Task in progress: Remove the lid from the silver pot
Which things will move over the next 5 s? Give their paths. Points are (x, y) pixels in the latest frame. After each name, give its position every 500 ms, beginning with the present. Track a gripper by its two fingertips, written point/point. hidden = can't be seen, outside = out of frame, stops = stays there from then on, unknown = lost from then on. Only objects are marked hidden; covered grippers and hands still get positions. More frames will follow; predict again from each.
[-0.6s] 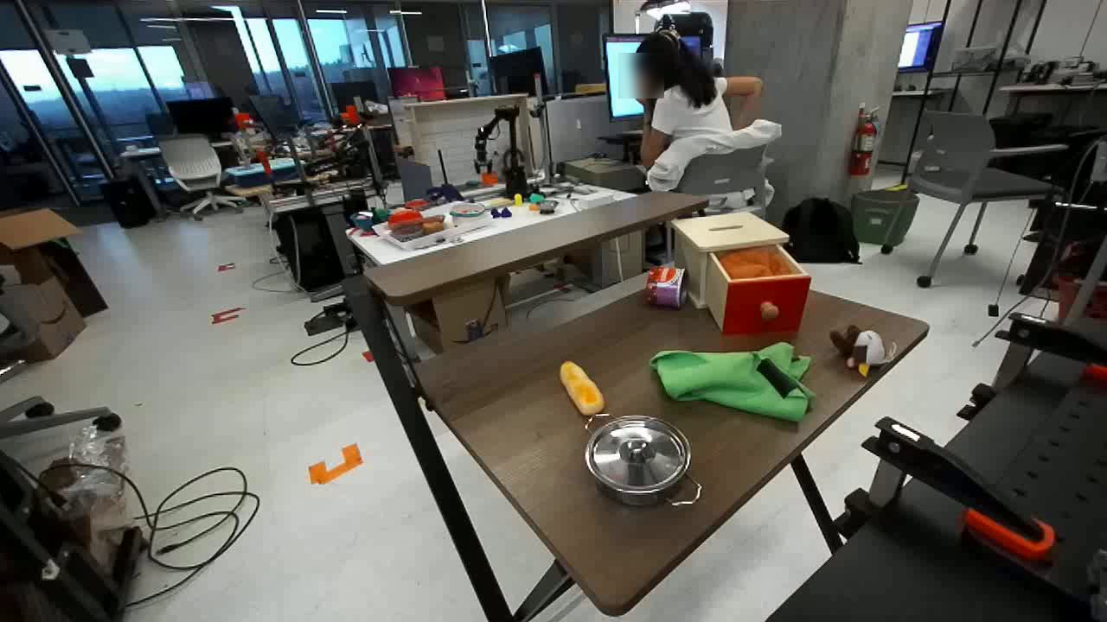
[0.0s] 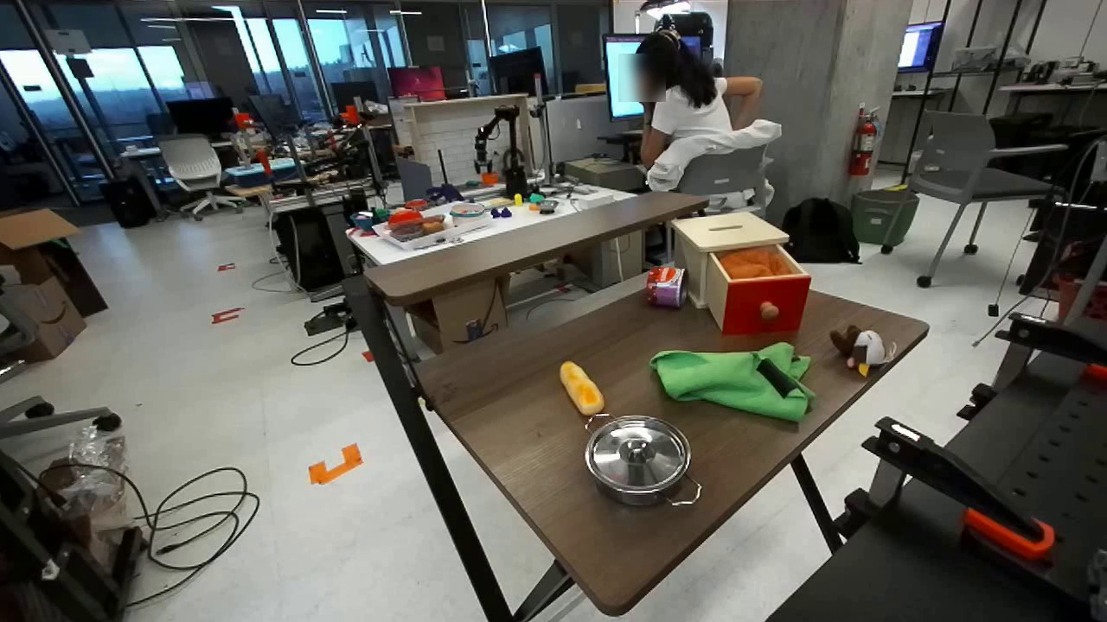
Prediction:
gripper: outside outside outside outside (819, 82)/(770, 104) (743, 251)/(697, 290) (704, 349)/(659, 401) (692, 386)/(648, 439) (673, 406)/(629, 461) (658, 429)/(629, 468) (645, 437)/(635, 449)

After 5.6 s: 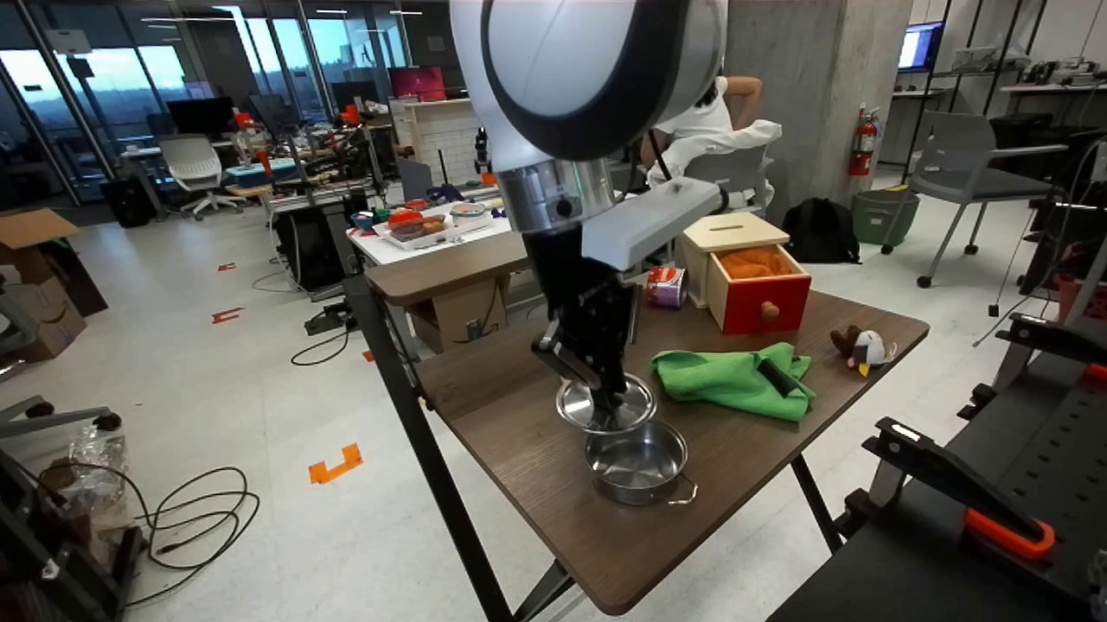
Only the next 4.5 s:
silver pot lid: (605, 403) (564, 336) (565, 355) (567, 383) (552, 376) (566, 345) (605, 328) (629, 327) (629, 340) (628, 353)
gripper: (618, 391)/(608, 402) (574, 318)/(563, 327) (577, 348)/(567, 357) (577, 371)/(568, 381) (562, 367)/(553, 376) (570, 337)/(561, 345) (619, 309)/(611, 317) (644, 326)/(636, 333) (652, 336)/(636, 352) (653, 308)/(619, 344)

